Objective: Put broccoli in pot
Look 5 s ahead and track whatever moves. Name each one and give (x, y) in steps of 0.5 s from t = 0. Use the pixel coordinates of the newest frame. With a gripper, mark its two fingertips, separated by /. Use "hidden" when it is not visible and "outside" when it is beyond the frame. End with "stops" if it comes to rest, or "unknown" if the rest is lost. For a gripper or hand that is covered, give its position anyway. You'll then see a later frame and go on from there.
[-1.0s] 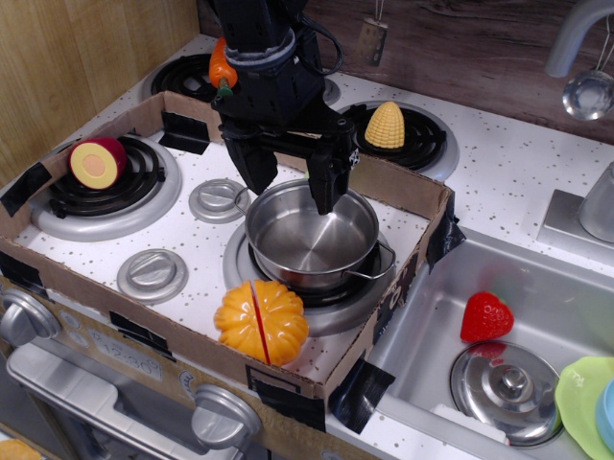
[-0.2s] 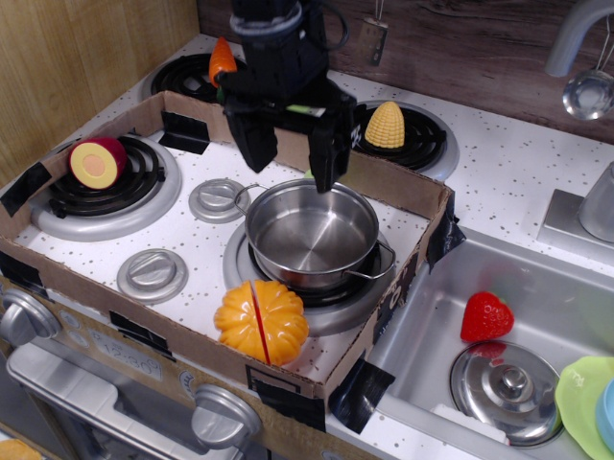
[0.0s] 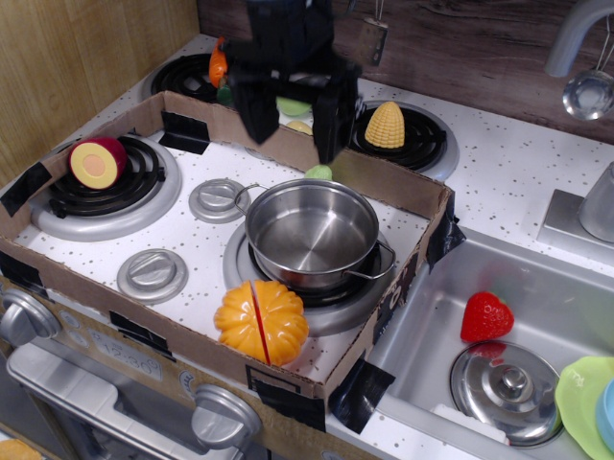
green toy broccoli: (323, 181) (323, 181) (323, 181) (323, 181) (323, 181) (325, 182) (332, 184) (330, 174) (319, 129) (304, 123) (316, 158)
black robot gripper: (260, 144)/(326, 164) (294, 121)/(355, 141) (295, 123)/(354, 141) (282, 123)/(342, 140) (288, 157)/(346, 171) (296, 178)/(350, 188) (310, 190)/(351, 196) (307, 180)/(348, 187) (292, 136)/(332, 147) (275, 135)/(320, 145) (285, 172)/(335, 184)

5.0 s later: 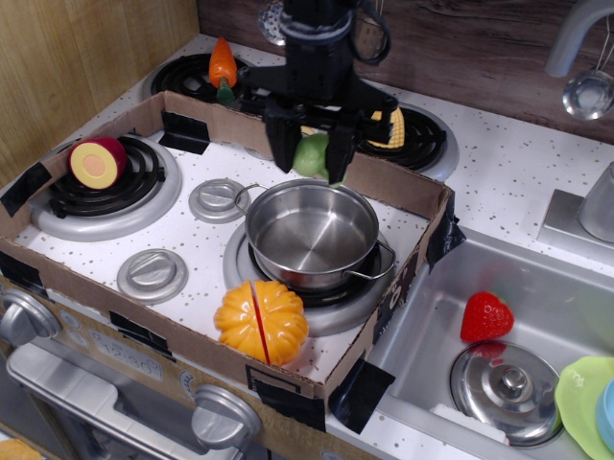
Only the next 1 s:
green toy broccoli: (316, 158) (320, 193) (325, 228)
black robot gripper: (285, 172)/(335, 184) (276, 172)/(338, 186) (268, 171)/(342, 189)

